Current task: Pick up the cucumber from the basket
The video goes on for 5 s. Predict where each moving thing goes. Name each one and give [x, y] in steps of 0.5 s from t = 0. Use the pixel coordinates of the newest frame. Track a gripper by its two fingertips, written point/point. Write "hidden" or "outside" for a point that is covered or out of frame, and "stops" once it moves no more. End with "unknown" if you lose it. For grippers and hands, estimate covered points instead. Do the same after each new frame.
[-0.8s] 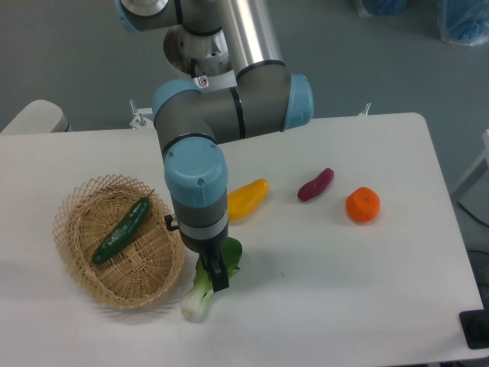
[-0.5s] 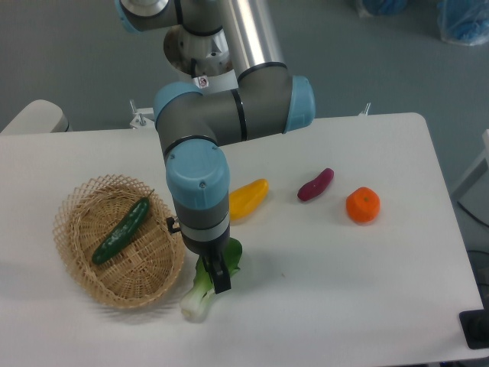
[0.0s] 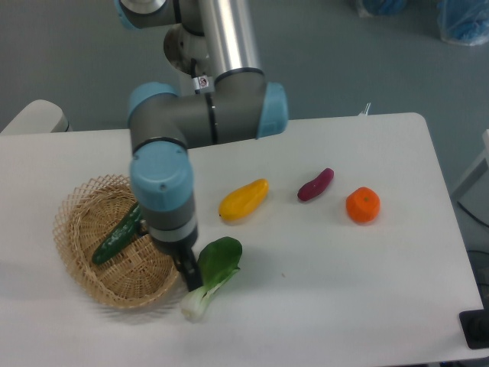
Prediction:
dark green cucumber: [121, 232] [121, 232] [121, 232] [121, 232] [121, 232] [121, 232] [121, 233] [121, 235] [124, 242] [134, 251] [155, 258]
gripper: [191, 282]/[173, 241] [148, 268]/[127, 231] [152, 243]/[124, 216] [146, 233]/[111, 216] [135, 227]/[101, 212] [135, 241]/[101, 225] [132, 241]/[109, 228] [122, 239]/[114, 235] [125, 247]/[117, 243] [138, 256]/[131, 253] [154, 266]/[148, 262]

